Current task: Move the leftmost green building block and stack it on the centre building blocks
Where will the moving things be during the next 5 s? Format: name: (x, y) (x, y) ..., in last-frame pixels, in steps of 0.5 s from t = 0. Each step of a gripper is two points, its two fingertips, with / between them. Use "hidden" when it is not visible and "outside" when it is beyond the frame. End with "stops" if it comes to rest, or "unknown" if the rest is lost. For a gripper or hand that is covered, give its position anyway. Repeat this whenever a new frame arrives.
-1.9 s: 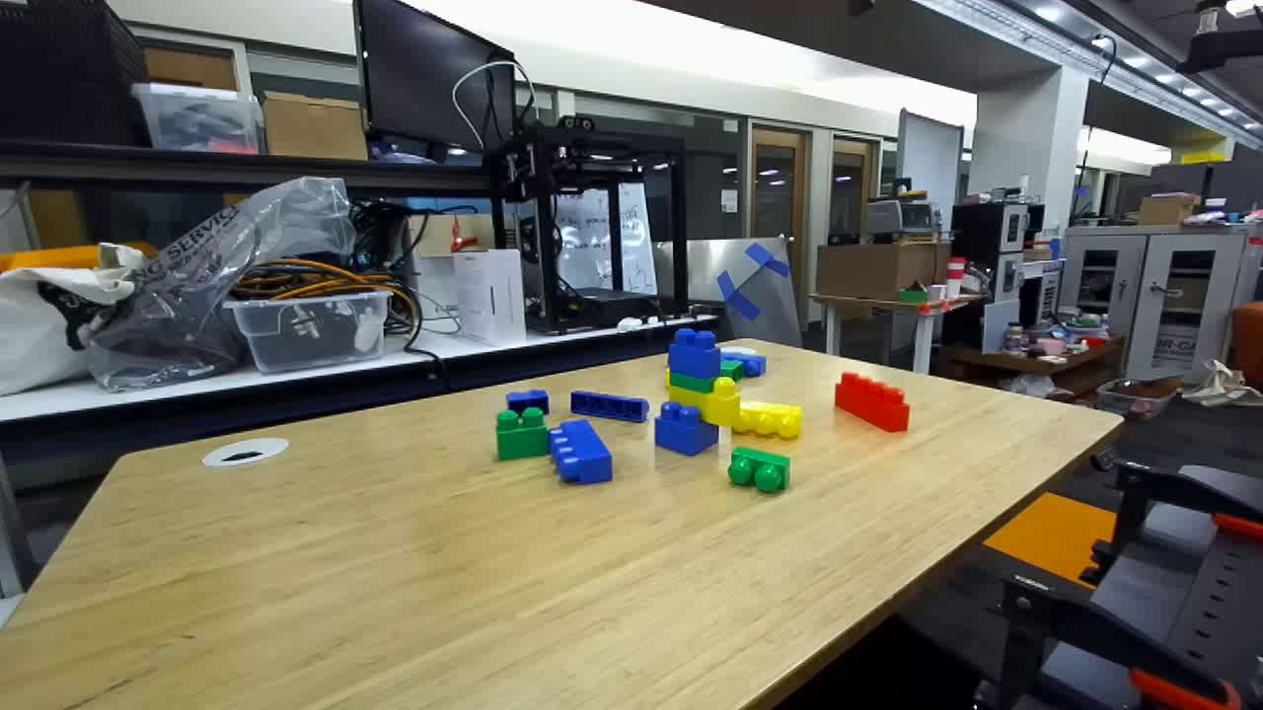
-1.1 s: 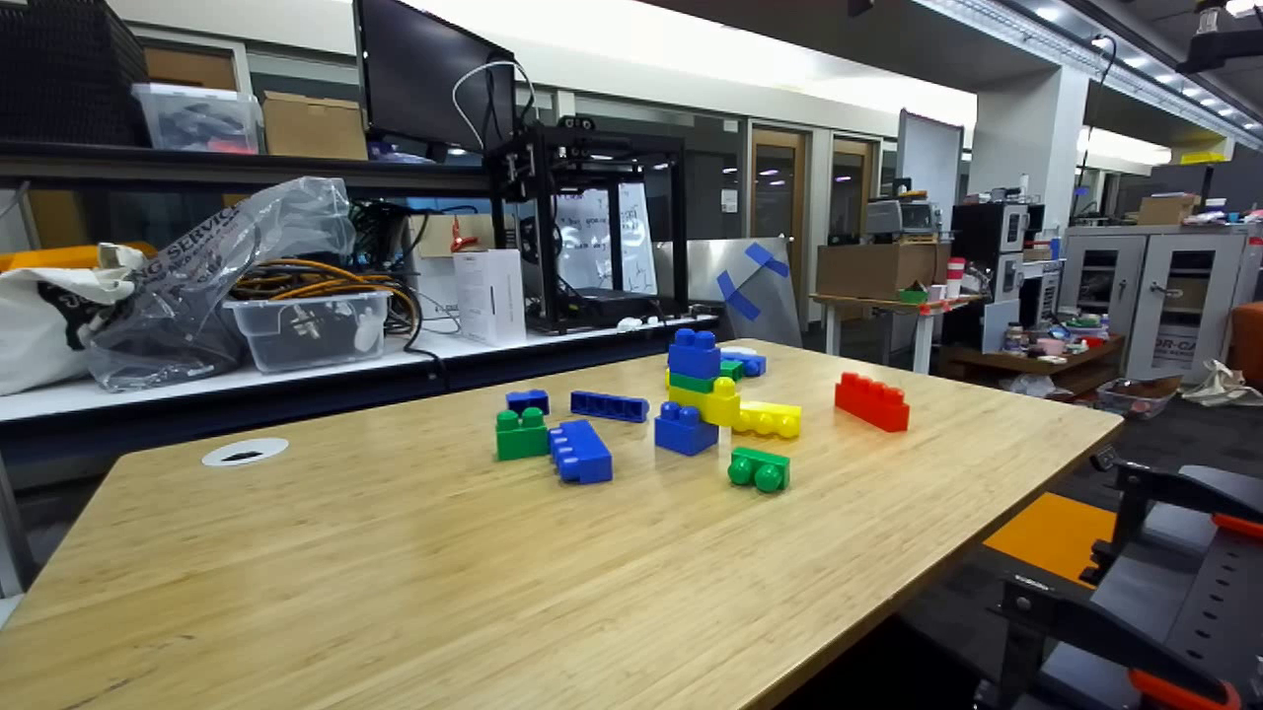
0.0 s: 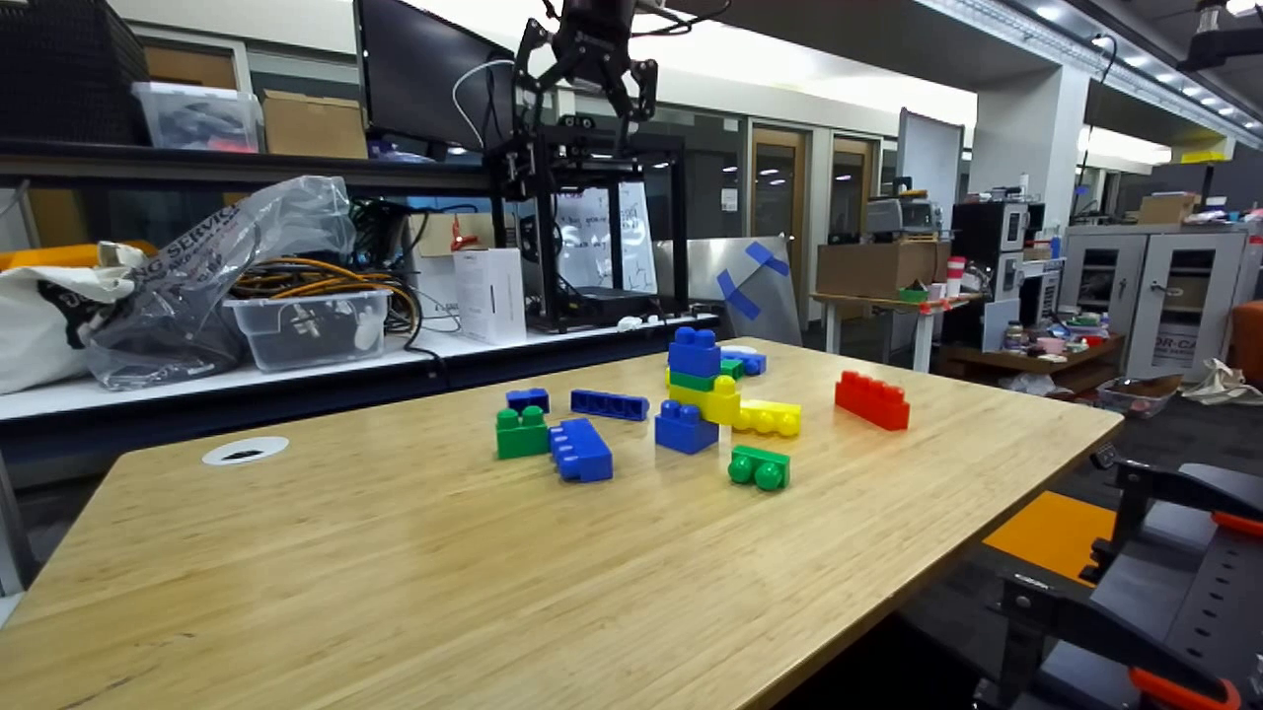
gripper: (614, 158)/(538, 138) (590, 246)/(520, 237) (587, 242)/(518, 234) (590, 277)/(521, 273) (571, 331)/(501, 334) (554, 365)/(484, 378) (543, 382)/(474, 400) (547, 393)/(481, 409) (547, 401)/(482, 415) (548, 415)/(482, 429) (548, 431)/(481, 445)

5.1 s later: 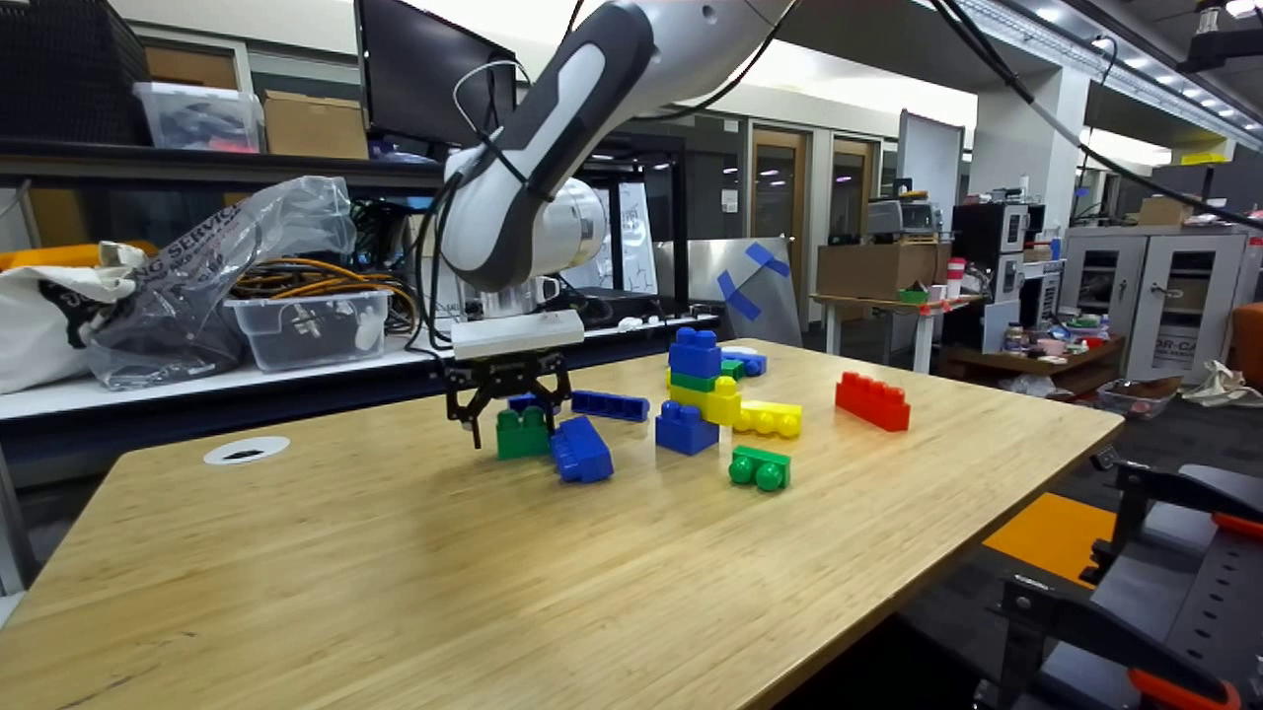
green building block: (523, 434) (517, 433) (509, 396) (513, 317) (570, 332) (604, 352) (630, 363) (654, 370) (668, 374) (675, 375) (681, 376)
gripper: (546, 432)/(481, 445) (542, 435)/(493, 445) (535, 398)/(485, 405) (534, 313)/(482, 319) (595, 331)/(546, 341) (629, 354)/(582, 361) (649, 370)/(603, 372) (674, 378)/(628, 378) (696, 379)/(651, 379) stops

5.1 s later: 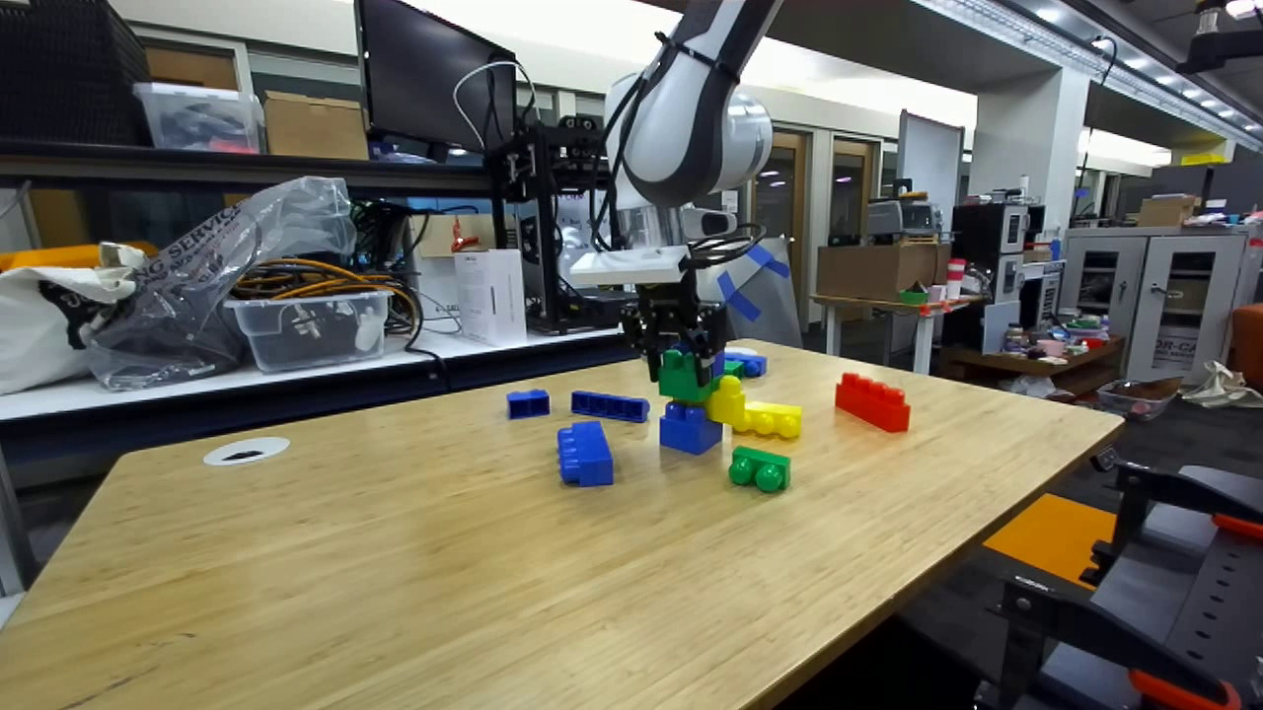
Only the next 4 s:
gripper: (700, 382)/(658, 378) (704, 396)/(663, 392) (701, 398)/(660, 393) (700, 400)/(659, 395) (699, 400)/(657, 395) (697, 396)/(639, 391) (676, 361)/(613, 359) (641, 310)/(573, 309) (642, 277)/(581, 278)

